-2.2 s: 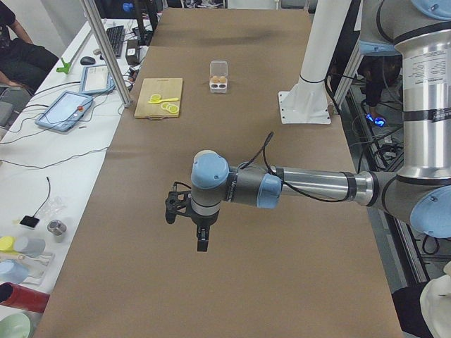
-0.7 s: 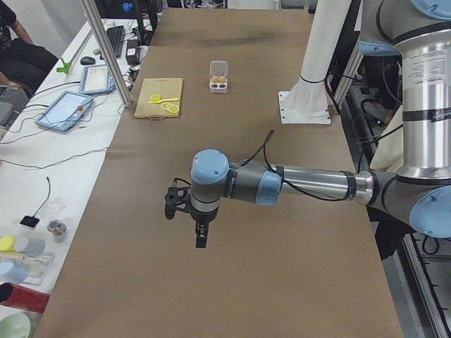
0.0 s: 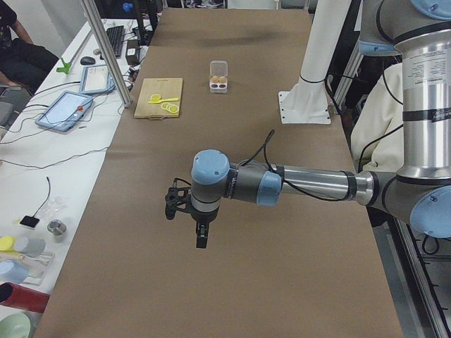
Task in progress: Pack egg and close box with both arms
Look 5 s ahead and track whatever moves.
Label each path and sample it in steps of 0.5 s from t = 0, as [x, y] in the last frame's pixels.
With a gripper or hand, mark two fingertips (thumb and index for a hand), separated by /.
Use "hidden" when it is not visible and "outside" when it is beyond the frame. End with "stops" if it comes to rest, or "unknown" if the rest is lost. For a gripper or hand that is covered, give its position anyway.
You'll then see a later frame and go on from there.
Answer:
hand on the left: outside outside outside outside outside outside outside outside outside [372, 181]/[375, 188] [375, 191]/[378, 199]
robot's left gripper: [200, 244]/[202, 219] [201, 245]/[203, 219] [201, 244]/[202, 219] [200, 241]/[202, 215] [193, 232]/[196, 207] [189, 222]/[193, 198] [188, 210]/[191, 187] [191, 174]/[191, 155] [196, 159]/[194, 143] [200, 158]/[197, 144] [205, 160]/[203, 148]

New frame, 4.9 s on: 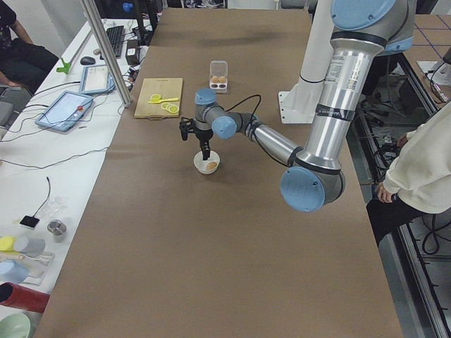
hand on the left: [376, 190]/[378, 198] [369, 196]/[373, 204] [387, 163]/[391, 168] [408, 125]/[411, 126] [427, 89]/[430, 87] [425, 90]/[429, 87] [428, 90]/[431, 87] [430, 90]/[433, 86] [432, 90]/[434, 86] [432, 90]/[434, 87] [429, 92]/[432, 89]
robot's left gripper: [205, 160]/[202, 148] [207, 163]/[205, 152] [208, 166]/[206, 156] [210, 167]/[207, 157] [211, 168]/[209, 158] [213, 169]/[210, 159] stops

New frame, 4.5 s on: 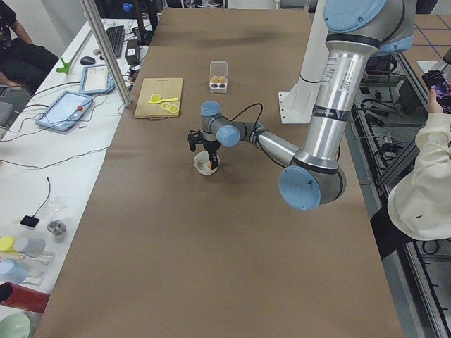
brown egg: [211, 165] [210, 163] [208, 152] [206, 124] [203, 98] [208, 92] [212, 86] [217, 80] [217, 79] [217, 80] [221, 83]
hand on the left: [432, 90]/[434, 87] [429, 92]/[432, 89] [427, 93]/[430, 90] [426, 94]/[429, 91] [426, 94]/[428, 91] stops
robot's left gripper: [214, 170]/[212, 162] [214, 169]/[212, 162] [212, 162]/[210, 155] [203, 137]/[200, 130] [207, 104]/[205, 97] [218, 99]/[217, 92] [219, 92]/[218, 85] [220, 87]/[219, 79] [220, 85]/[218, 78] [219, 85]/[218, 78] [220, 85]/[218, 73]

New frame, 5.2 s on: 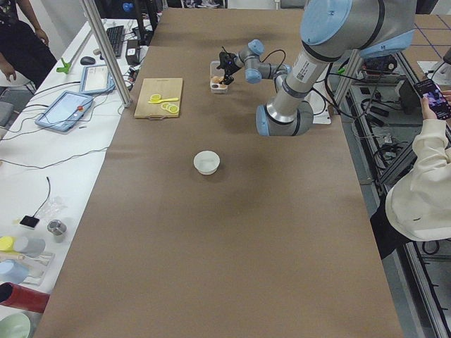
robot's left gripper: [220, 84]/[218, 70] [216, 80]/[214, 66] [211, 85]/[209, 72] [200, 89]/[198, 76] [187, 90]/[185, 76] [179, 104]/[178, 90] [174, 113]/[173, 97] [170, 110]/[169, 95] stops
robot's right gripper: [222, 5]/[222, 1] [222, 5]/[222, 1] [221, 9]/[222, 5] [219, 21]/[221, 17] [221, 34]/[221, 32] [219, 45]/[219, 45] [220, 57]/[220, 57] [218, 64]/[218, 64] [218, 67]/[218, 67] [219, 74]/[219, 74] [218, 77]/[218, 77]

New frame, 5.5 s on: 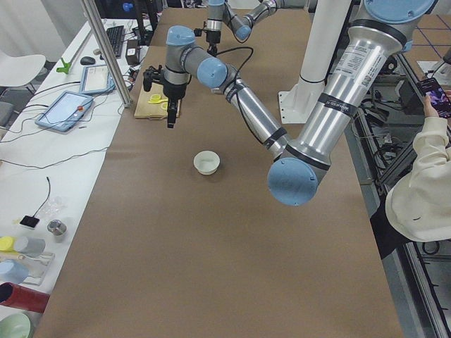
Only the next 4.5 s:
hand on the left: [427, 96]/[430, 92] [428, 95]/[431, 92] outside outside outside outside outside outside outside [376, 118]/[378, 125]
robot's left gripper: [170, 126]/[171, 110] [169, 143]/[172, 127] [164, 164]/[170, 147] [162, 198]/[169, 177] [175, 222]/[180, 199] [183, 243]/[186, 219] [185, 256]/[189, 230] stops
robot's right gripper: [212, 70]/[213, 70] [199, 48]/[202, 47] [195, 27]/[196, 22] [205, 12]/[204, 7] [216, 9]/[215, 4] stops

